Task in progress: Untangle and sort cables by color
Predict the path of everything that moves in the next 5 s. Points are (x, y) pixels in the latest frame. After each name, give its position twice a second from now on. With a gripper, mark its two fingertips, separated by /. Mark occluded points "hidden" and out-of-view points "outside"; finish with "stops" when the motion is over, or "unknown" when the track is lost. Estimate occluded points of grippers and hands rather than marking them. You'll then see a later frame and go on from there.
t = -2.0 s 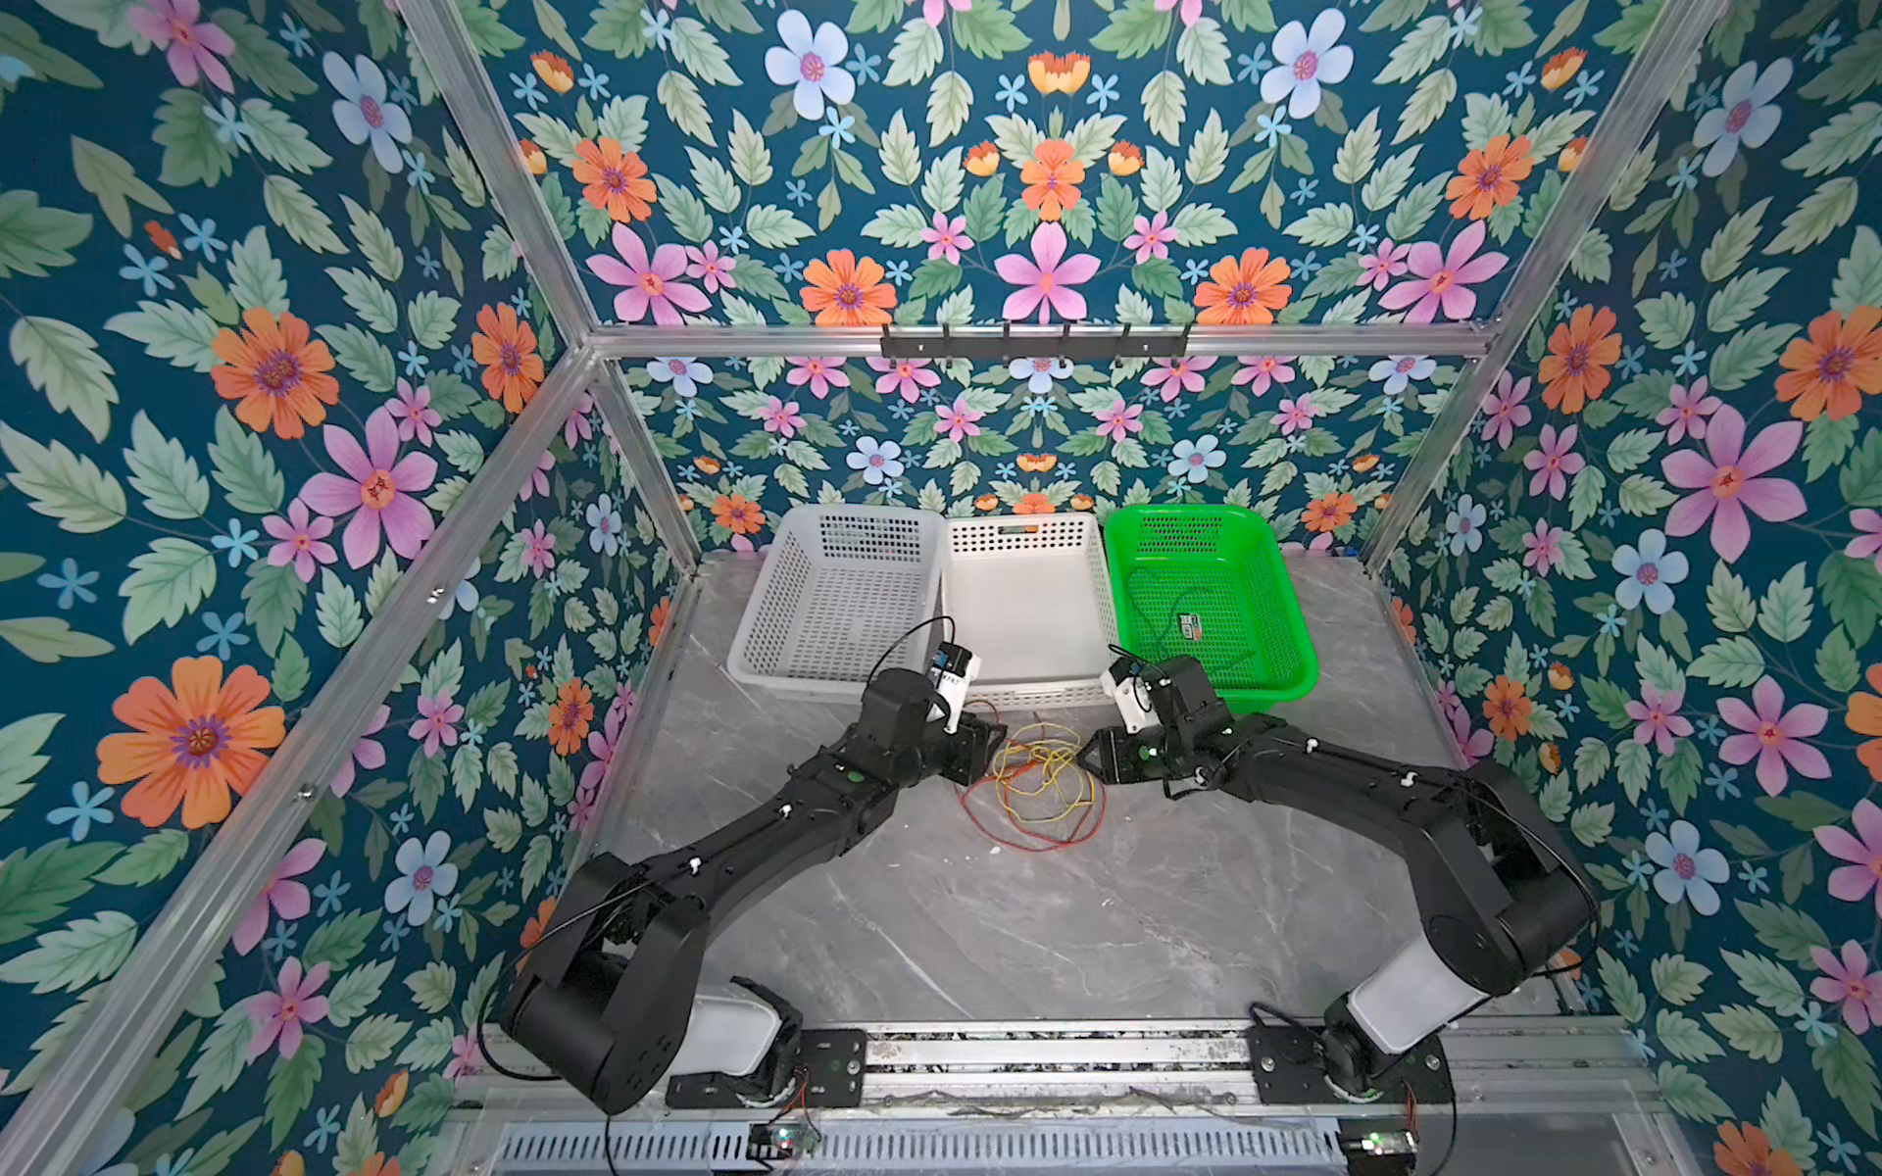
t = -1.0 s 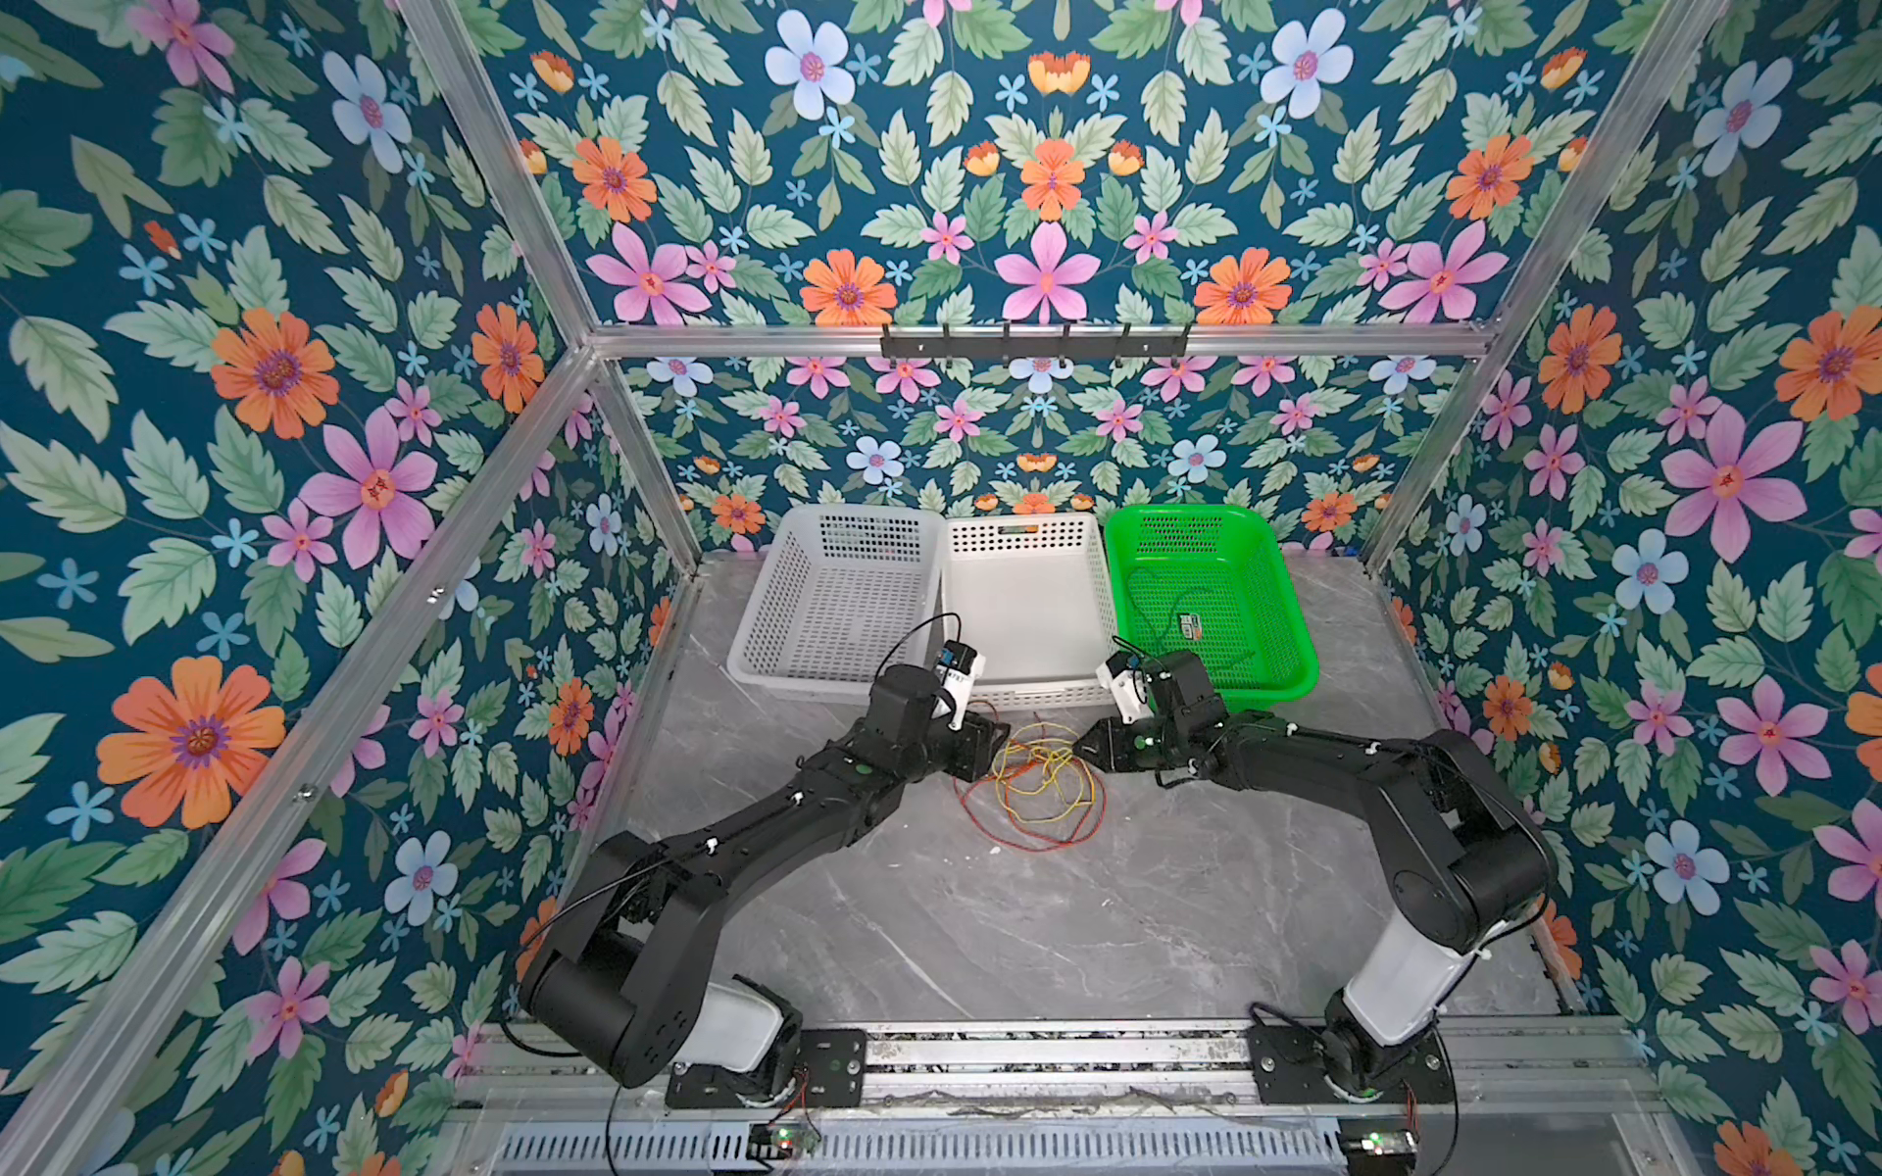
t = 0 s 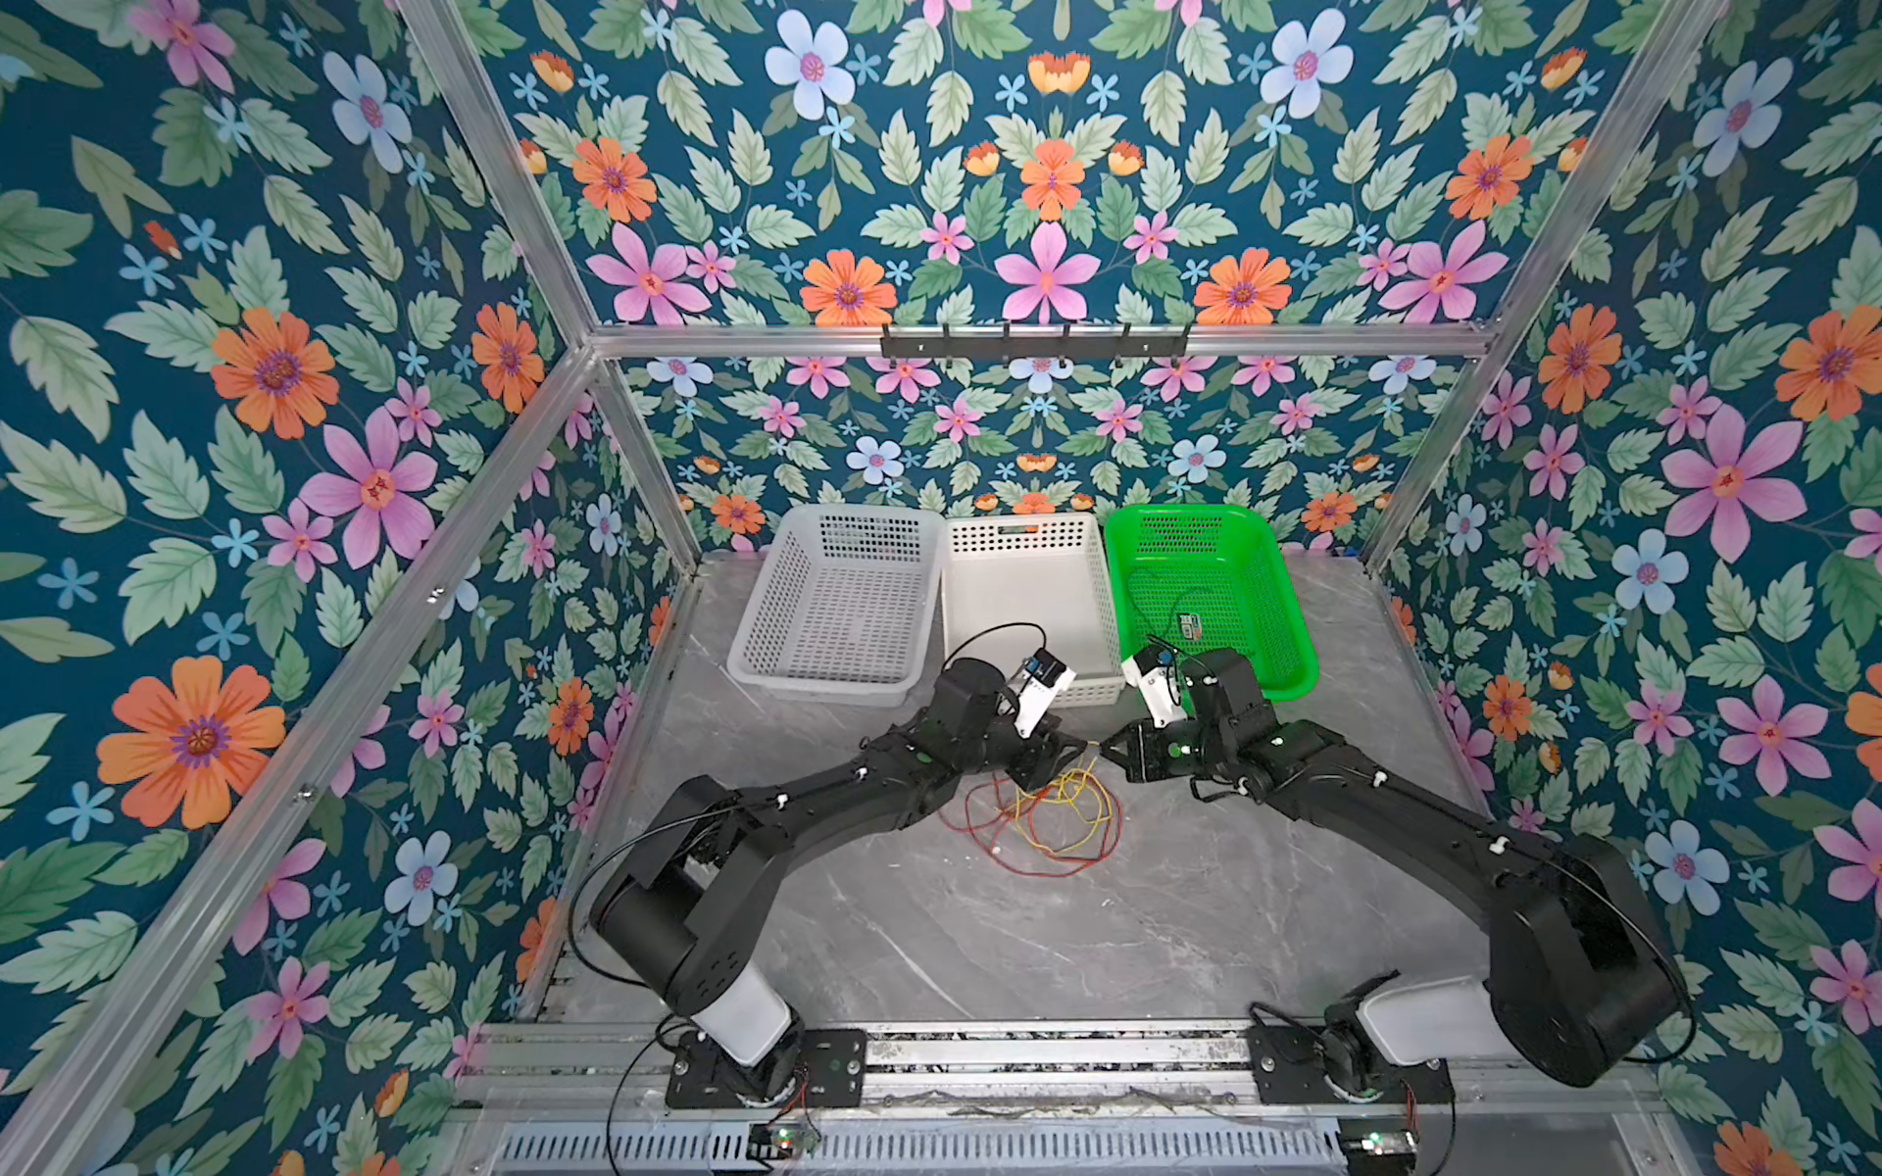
short yellow cable: (1064, 785) (1085, 782) (1107, 744) (1129, 706) (1156, 656) (1118, 606) (1063, 604) (1008, 603) (1007, 613) stops
yellow cable: (1062, 800) (1082, 808) (1097, 806) (1112, 803) (1109, 806) stops
yellow cable: (1067, 808) (1088, 817) stops
red cable: (1041, 823) (1053, 829) (1082, 825) (1112, 820) stops
orange cable: (1023, 808) (1035, 817) (1062, 808) (1088, 800) (1088, 806) (1079, 811) stops
robot's left gripper: (1059, 723)/(1083, 746) (1085, 749)/(1099, 764) (1081, 773)/(1091, 783) (1072, 792)/(1080, 800) (1062, 811)/(1068, 817) (1047, 763)/(1082, 800) (1012, 731)/(1055, 772) (981, 731)/(1032, 771) (970, 735)/(1021, 774) (982, 734)/(1032, 770) (1028, 713)/(1073, 748)
robot's right gripper: (1102, 748)/(1103, 748) (1121, 743)/(1122, 743) (1154, 710)/(1155, 710) (1200, 661)/(1202, 661) (1239, 630)/(1240, 630) (1186, 575)/(1187, 575) (1095, 515)/(1096, 515) (1047, 526)/(1049, 526) (1042, 546)/(1072, 551) (1103, 604)/(1137, 604) (1148, 774)/(1178, 770)

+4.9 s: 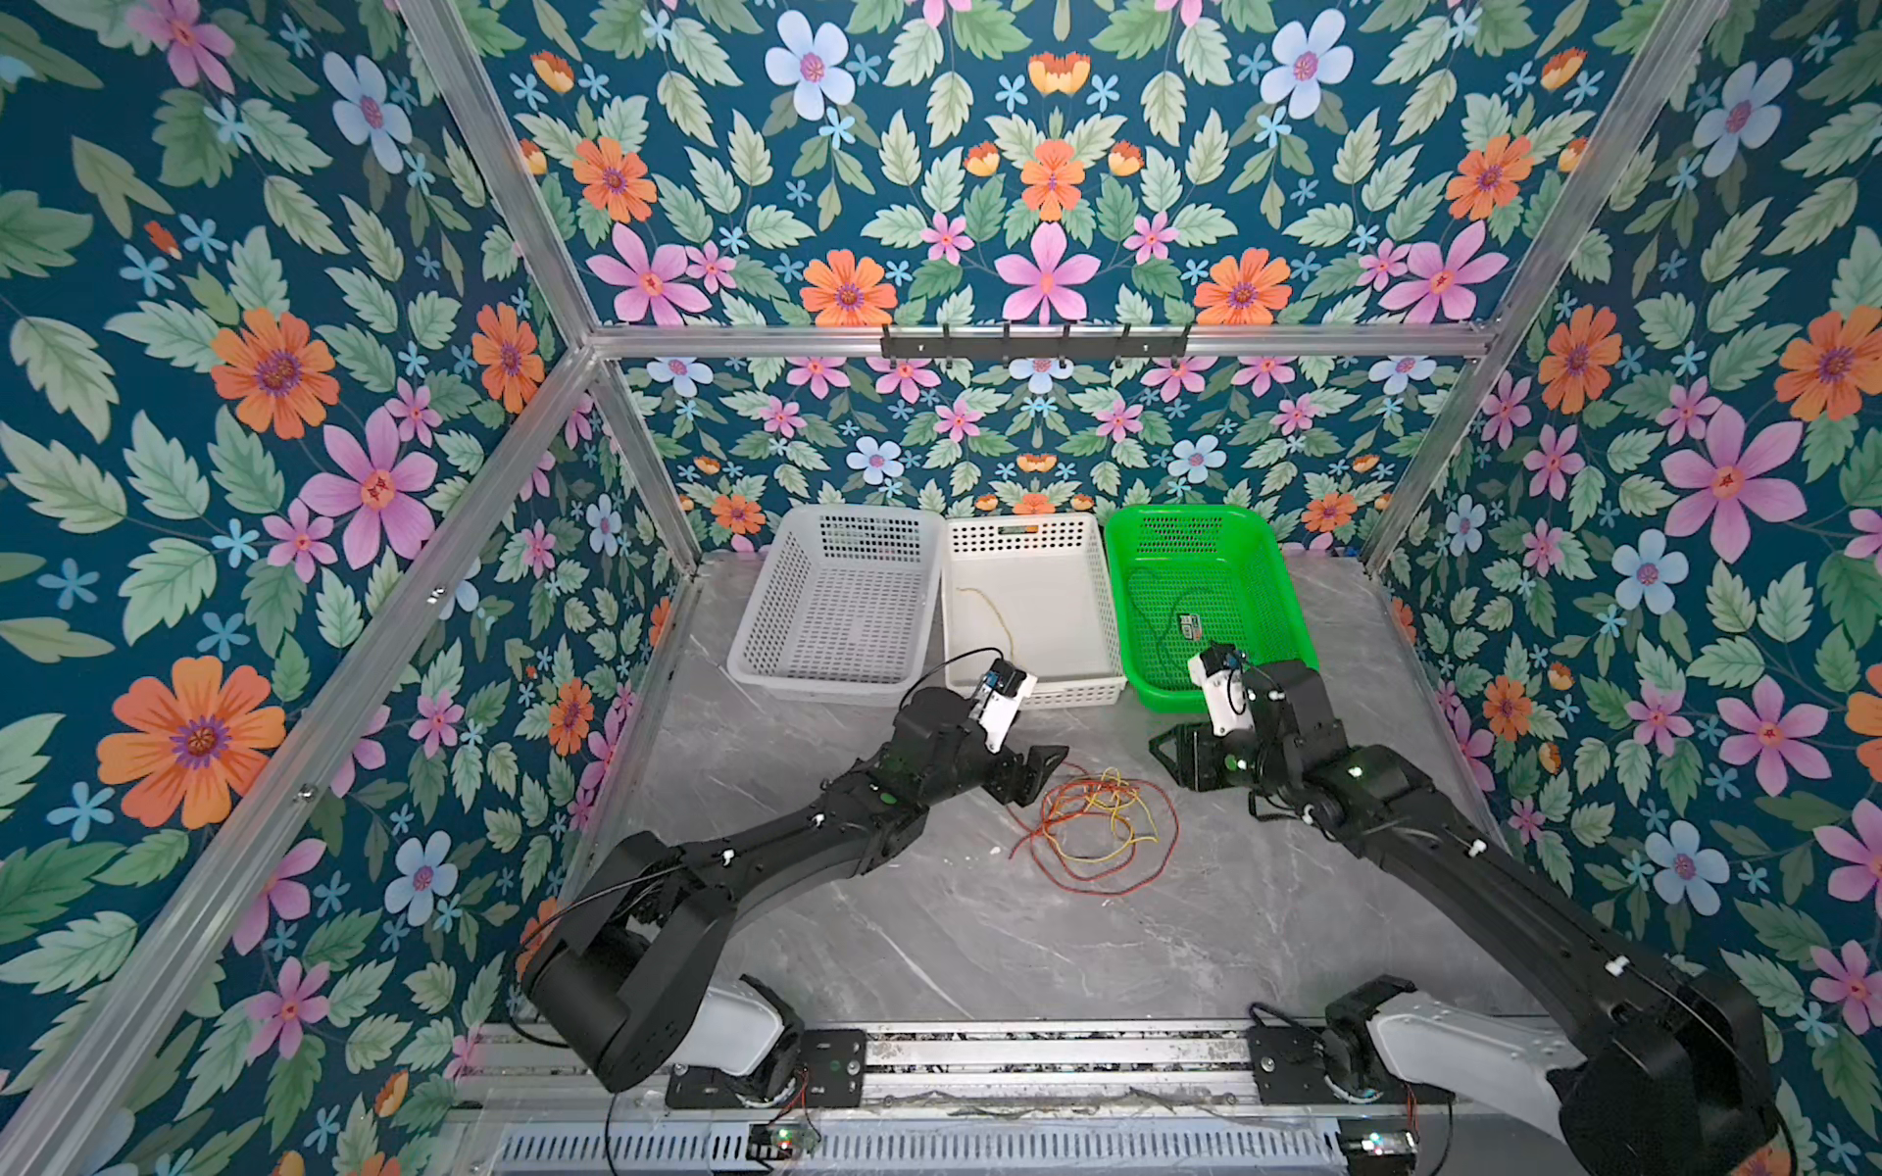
yellow cable: (1094, 808) (1094, 808) (1094, 808) (1094, 808) (1094, 808) (1100, 797) (1116, 786) stops
orange cable: (1067, 814) (1067, 814) (1067, 814) (1067, 814) (1067, 814) (1070, 819) (1086, 822) stops
robot's left gripper: (1020, 717)/(1066, 751) (1046, 706)/(1090, 739) (1039, 715)/(1083, 749) (1033, 721)/(1078, 755) (1031, 721)/(1075, 755) (1032, 722)/(1076, 759) (1070, 730)/(1109, 771) (1104, 729)/(1140, 776) (1123, 739)/(1138, 760) (1122, 743)/(1140, 770) (1132, 760)/(1133, 762)
robot's right gripper: (1151, 744)/(1182, 741) (1165, 833)/(1192, 837) (1151, 831)/(1174, 838) (1143, 828)/(1169, 839) (1137, 825)/(1153, 833) (1143, 807)/(1144, 807) (1166, 776)/(1167, 777) stops

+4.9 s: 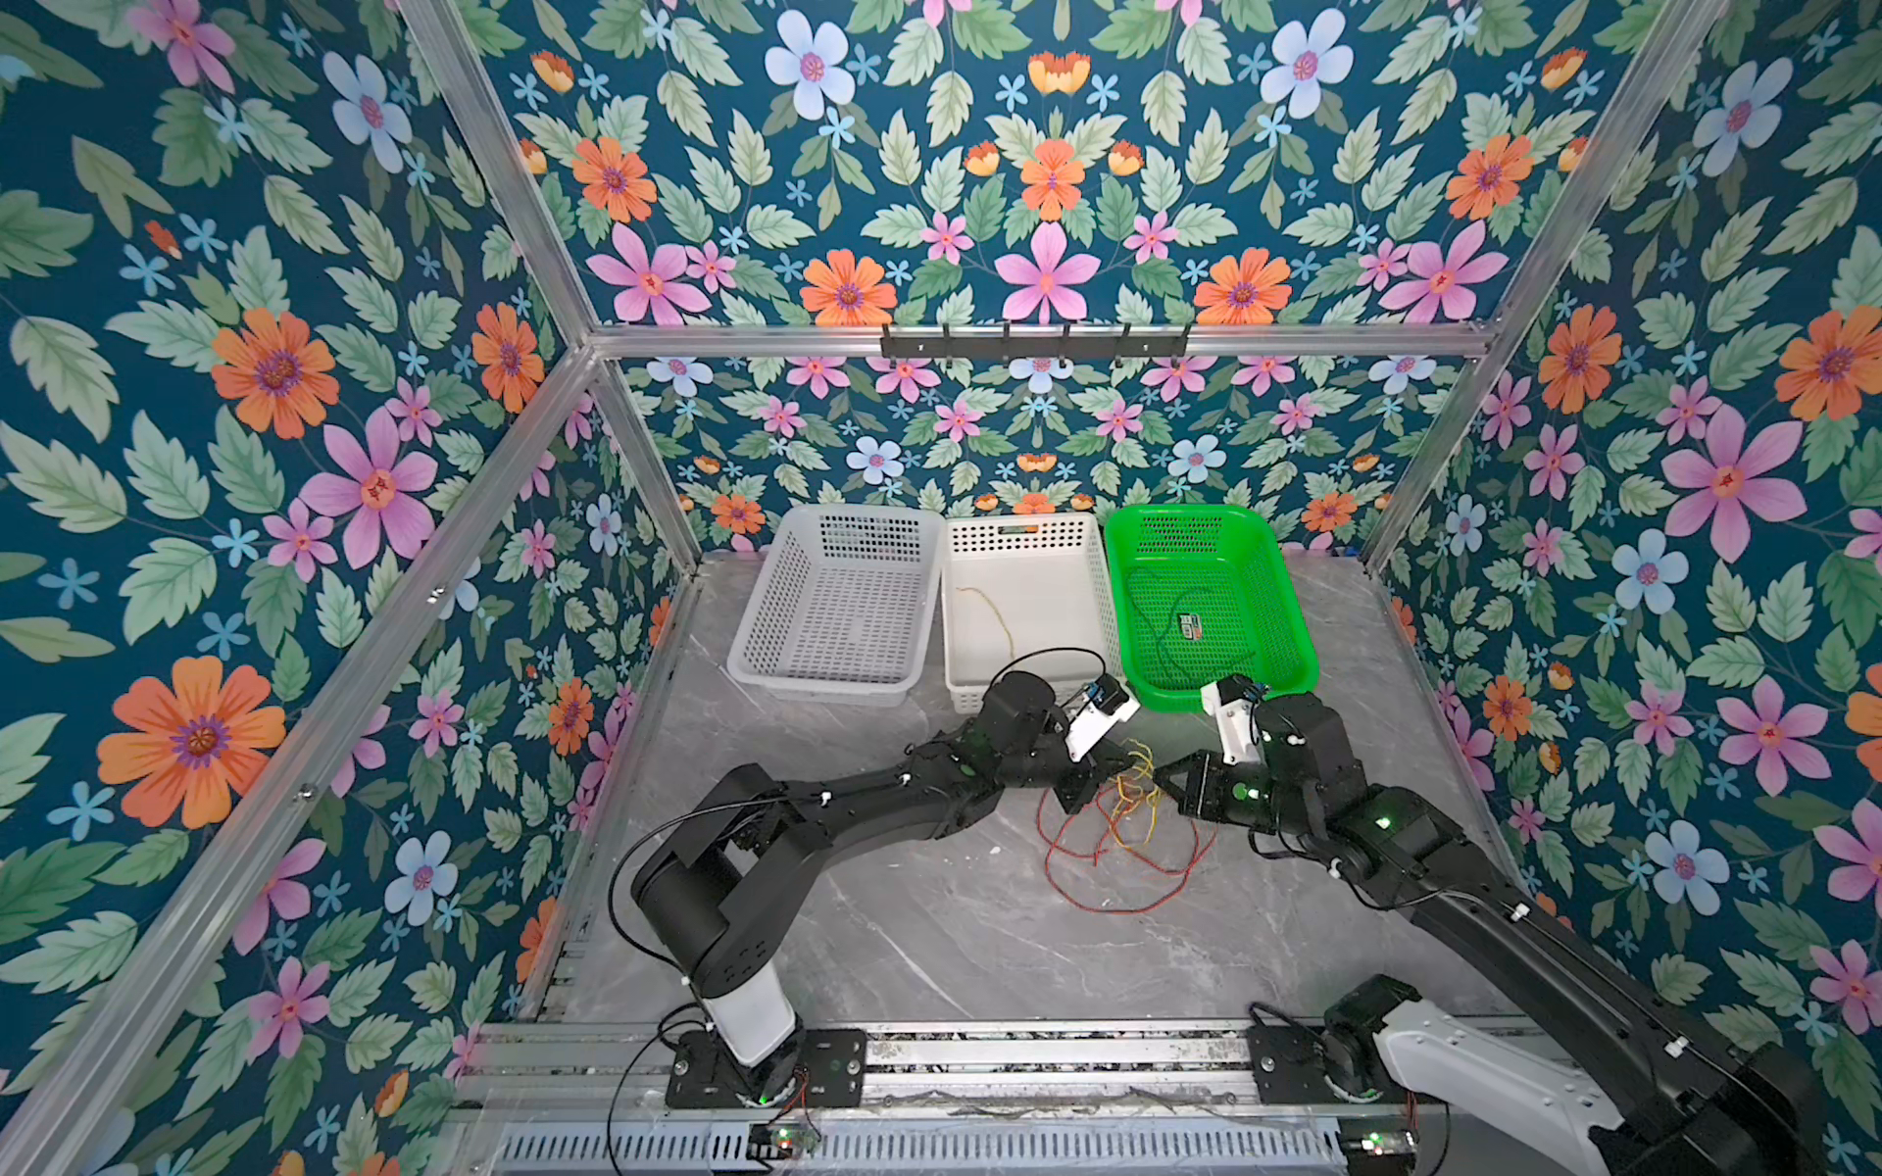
yellow cable: (1126, 782) (1130, 764) (1131, 753) (1135, 747) (1135, 747) (1128, 747) (1110, 737) (1077, 671) (1058, 621) (1052, 600) (1049, 626)
yellow cable: (1129, 808) (1124, 792) (1119, 780) (1118, 776) (1120, 776) (1120, 776) (1120, 774) (1128, 771) stops
robot's left gripper: (1132, 760)/(1133, 762) (1129, 751)/(1130, 753) (1114, 737)/(1115, 739) (1127, 737)/(1128, 739) (1127, 734)/(1128, 735) (1120, 731)/(1121, 733) (1111, 733)/(1112, 734) (1058, 651)/(1059, 653) (1030, 533)/(1031, 534) (1036, 578)/(1037, 579) (1034, 616)/(1035, 617)
robot's right gripper: (1154, 776)/(1155, 776) (1145, 781)/(1167, 786) (1146, 781)/(1178, 784) (1131, 776)/(1155, 774) (1151, 778)/(1183, 763) (1158, 796)/(1195, 775) (1150, 765)/(1159, 760) (1168, 789)/(1169, 788) (1163, 799)/(1165, 799) (1132, 767)/(1164, 747) (1111, 694)/(1138, 674)

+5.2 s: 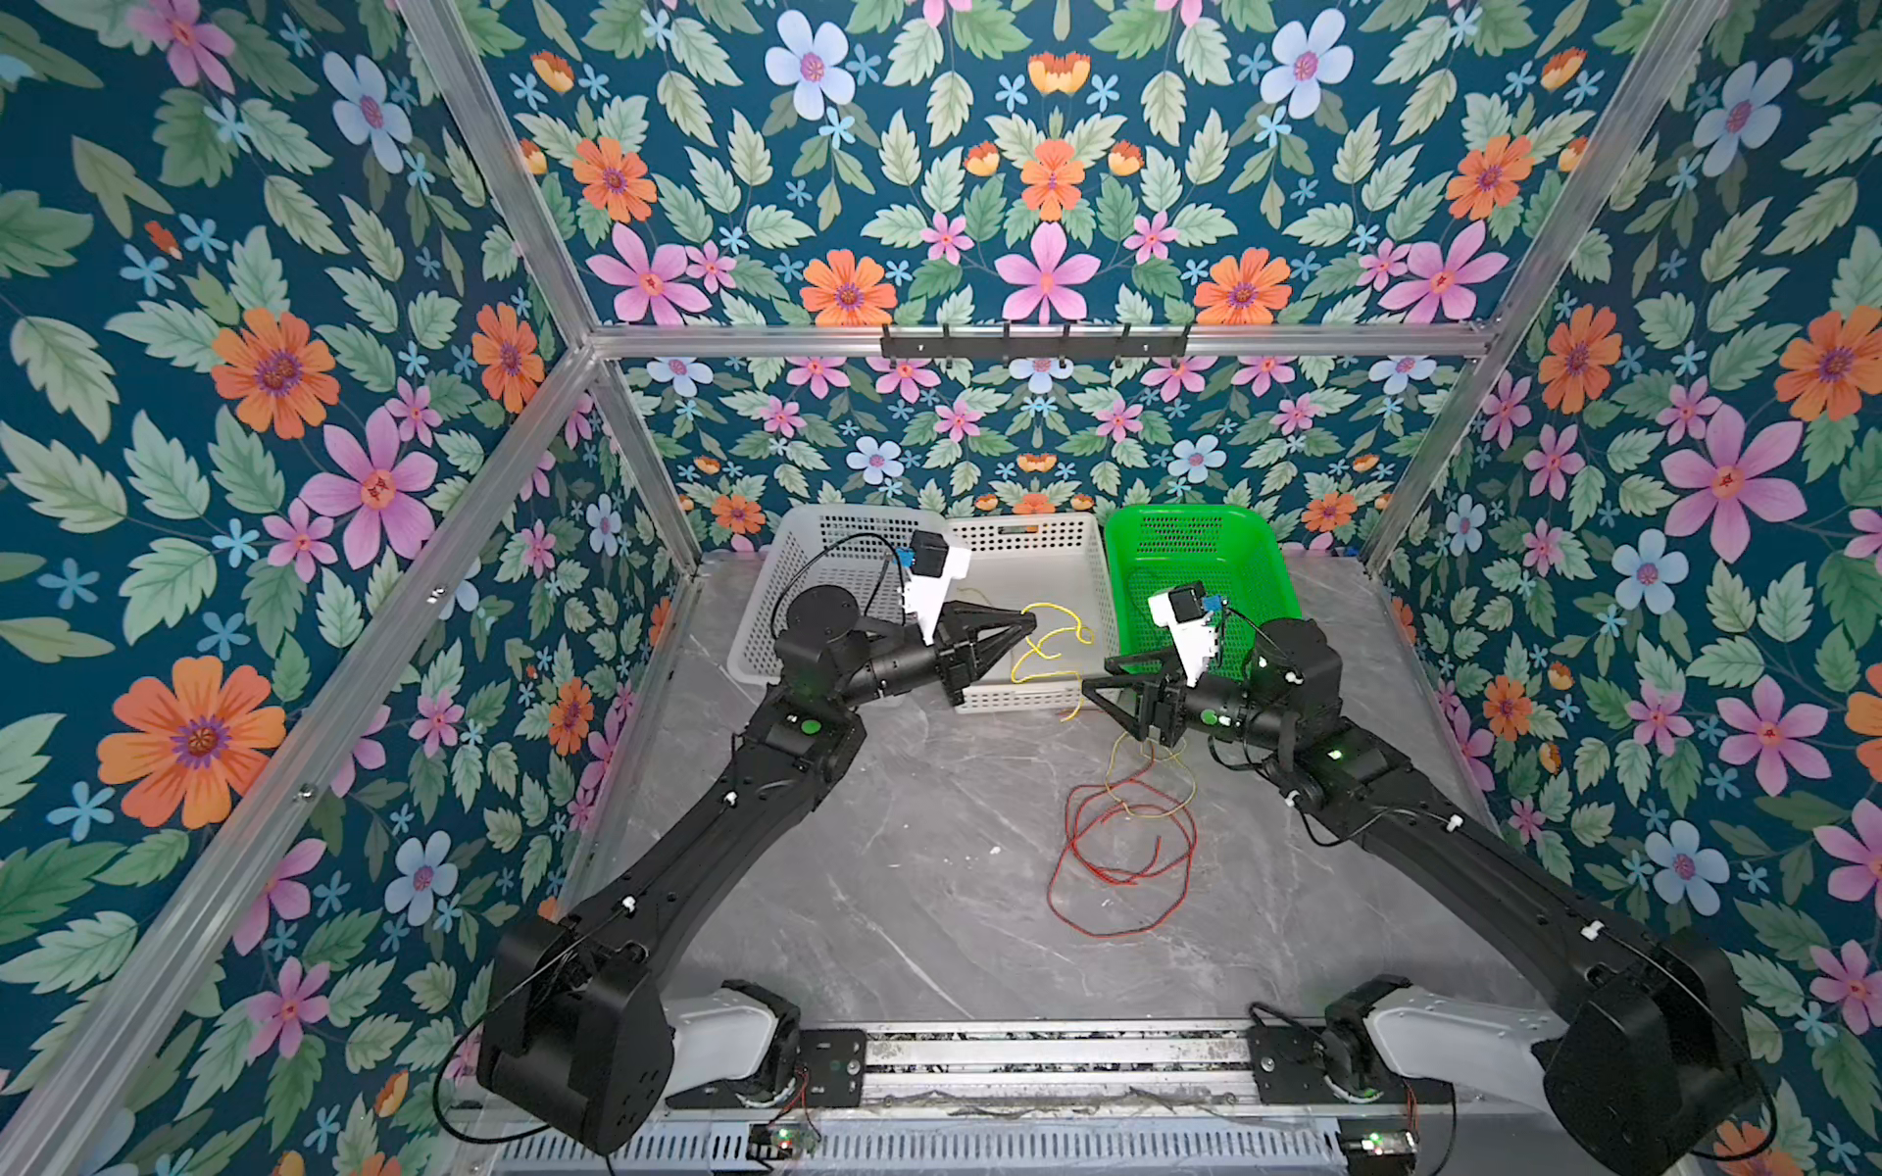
yellow cable: (1047, 638) (1050, 636) (1058, 630) (1075, 629) (1041, 591) (997, 555) (998, 562) (1011, 576) (1025, 583) (1037, 598) (1040, 604)
robot's left gripper: (1033, 618)/(1034, 619) (1034, 617)/(1035, 618) (1027, 611)/(1028, 612) (962, 622)/(964, 623) (948, 578)/(950, 579) (937, 508)/(938, 509) (942, 551)/(943, 551) (955, 608)/(956, 609) (977, 614)/(978, 614) (959, 645)/(998, 646) (932, 620)/(999, 626)
robot's right gripper: (1086, 683)/(1108, 663) (1063, 678)/(1078, 667) (1092, 670)/(1093, 670) (1210, 671)/(1211, 671) (1201, 688)/(1227, 682) (1160, 729)/(1188, 720) (1169, 752)/(1196, 744) (1169, 753)/(1195, 747) (1169, 757)/(1195, 751) stops

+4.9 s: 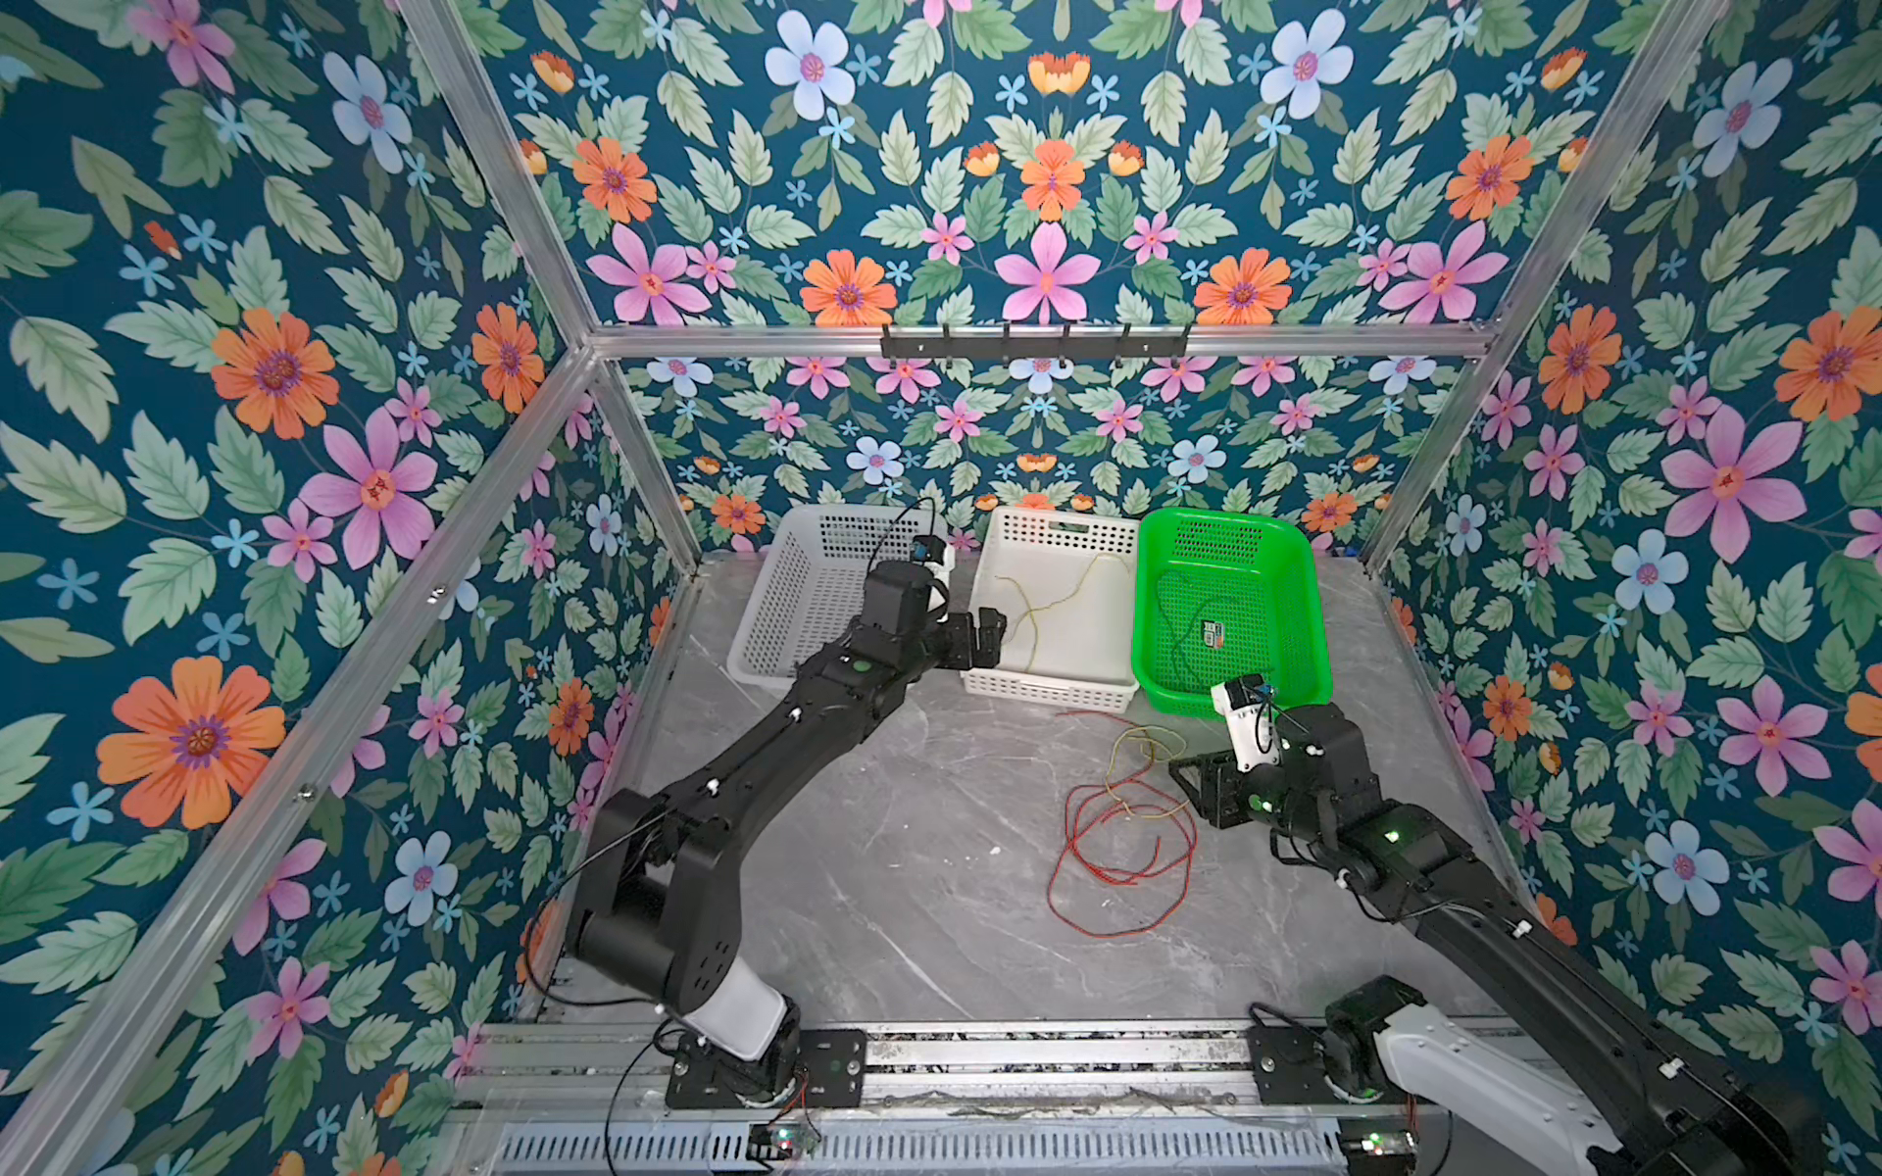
yellow cable: (1147, 764) (1147, 764) (1147, 764) (1147, 766) (1154, 788) (1161, 799) (1159, 800) (1161, 794) (1164, 798) (1166, 801) (1148, 804)
robot's left gripper: (940, 618)/(1006, 623) (967, 672)/(1032, 700) (979, 687)/(1041, 718) (978, 692)/(1040, 723) (1036, 703)/(1091, 746) (1107, 699)/(1153, 752) (1127, 716)/(1158, 760) (1140, 738)/(1153, 758) (1140, 758)/(1141, 761) (1130, 766)/(1131, 768) (1092, 786)/(1093, 788)
robot's right gripper: (1170, 767)/(1196, 761) (1168, 802)/(1198, 802) (1175, 797)/(1203, 803) (1182, 793)/(1194, 796) (1200, 787)/(1201, 788) (1203, 796)/(1204, 796) (1195, 798)/(1196, 798) (1194, 791)/(1195, 791) (1200, 785)/(1201, 785) (1217, 755)/(1219, 755) (1227, 723)/(1228, 723)

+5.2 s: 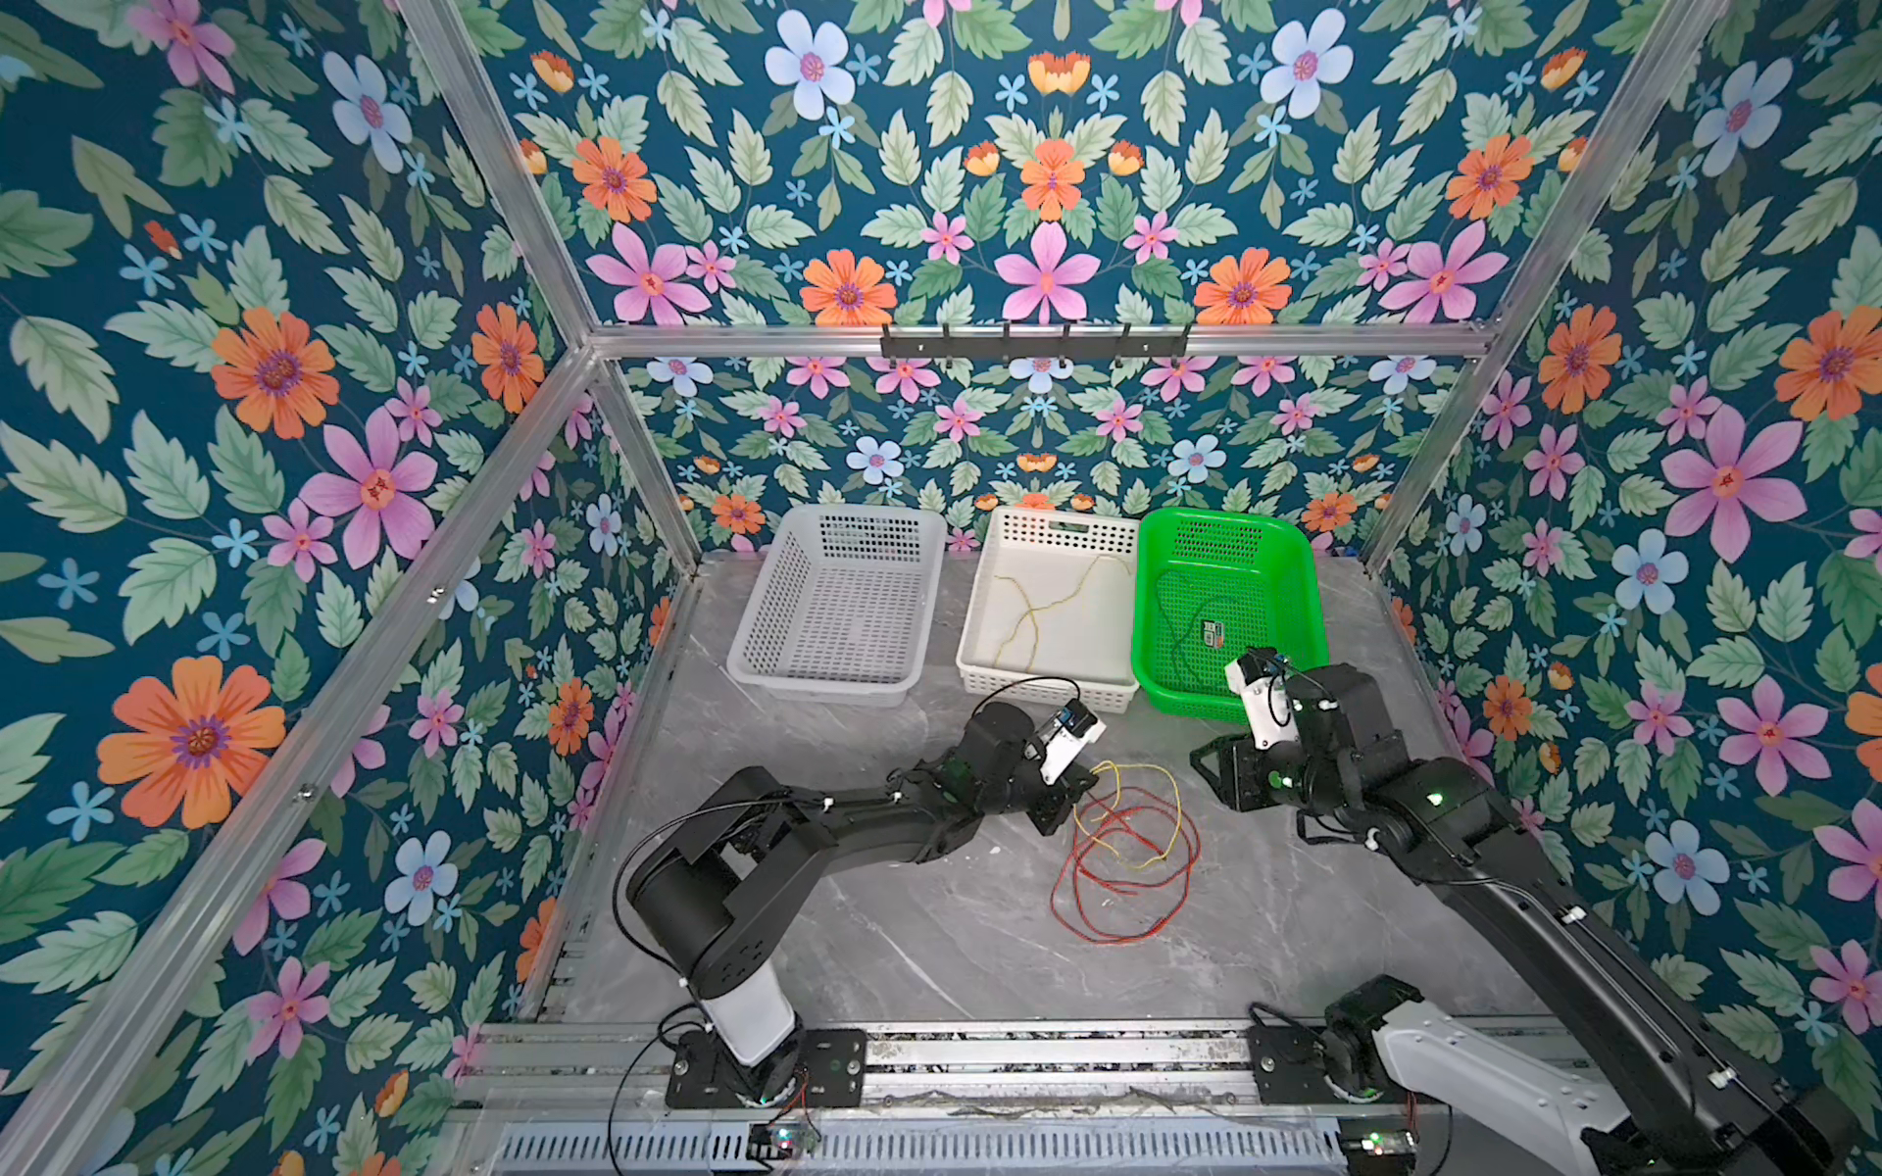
yellow cable: (1141, 806) (1138, 795) (1135, 797) (1132, 800) (1131, 804) (1131, 802) (1149, 769) (1160, 735) (1134, 736) (1098, 737) (1067, 732)
orange cable: (1126, 841) (1126, 838) (1125, 839) (1123, 841) (1123, 841) (1123, 841) (1123, 838) (1112, 822) (1082, 802) (1057, 785) (1038, 767)
robot's left gripper: (1094, 780)/(1096, 781) (1095, 767)/(1097, 769) (1098, 766)/(1099, 768) (1096, 765)/(1097, 767) (1090, 768)/(1095, 776) (1093, 761)/(1105, 780) (1102, 783)/(1103, 785) (1056, 737)/(1057, 739) (993, 703)/(994, 704) (972, 671)/(973, 672) (971, 645)/(972, 645)
robot's right gripper: (1192, 757)/(1220, 753) (1154, 771)/(1184, 765) (1135, 754)/(1153, 748) (1130, 765)/(1142, 758) (1126, 772)/(1127, 771) (1134, 768)/(1135, 768) (1172, 729)/(1173, 729) (1242, 710)/(1243, 709) (1234, 746)/(1235, 745) (1219, 783)/(1220, 783) (1183, 796)/(1203, 794)

